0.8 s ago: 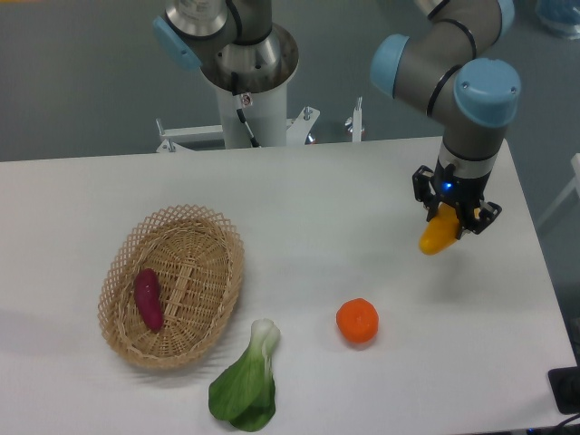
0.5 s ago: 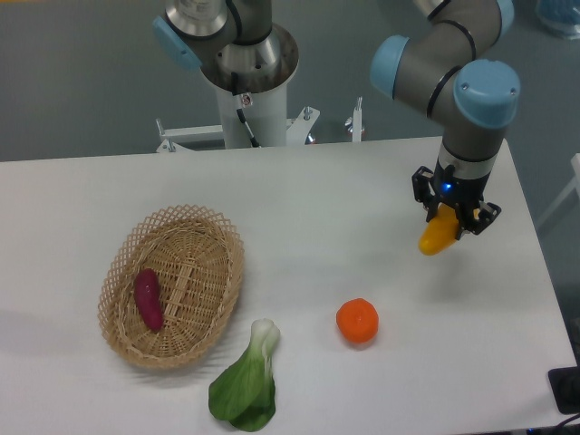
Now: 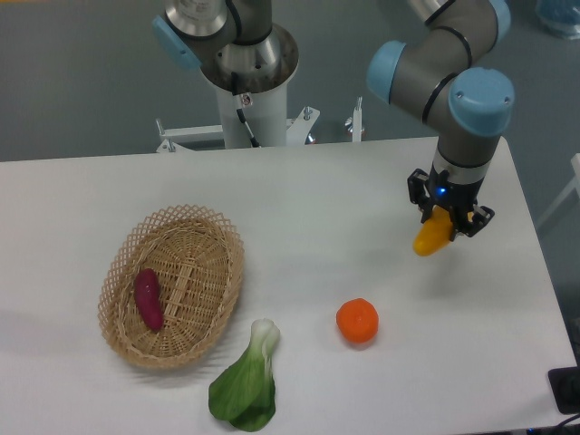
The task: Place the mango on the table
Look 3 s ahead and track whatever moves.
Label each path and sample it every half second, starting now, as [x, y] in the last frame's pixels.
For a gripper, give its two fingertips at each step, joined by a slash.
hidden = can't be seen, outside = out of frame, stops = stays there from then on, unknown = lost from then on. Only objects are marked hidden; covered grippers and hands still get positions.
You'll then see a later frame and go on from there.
yellow mango: [434, 232] [400, 229] [350, 227] [344, 222] stops
gripper: [449, 234]/[433, 224] [410, 234]/[396, 223] [358, 231]/[347, 219] [348, 235]/[324, 209] [375, 245]/[342, 213] [460, 250]/[417, 222] [490, 255]/[444, 226]

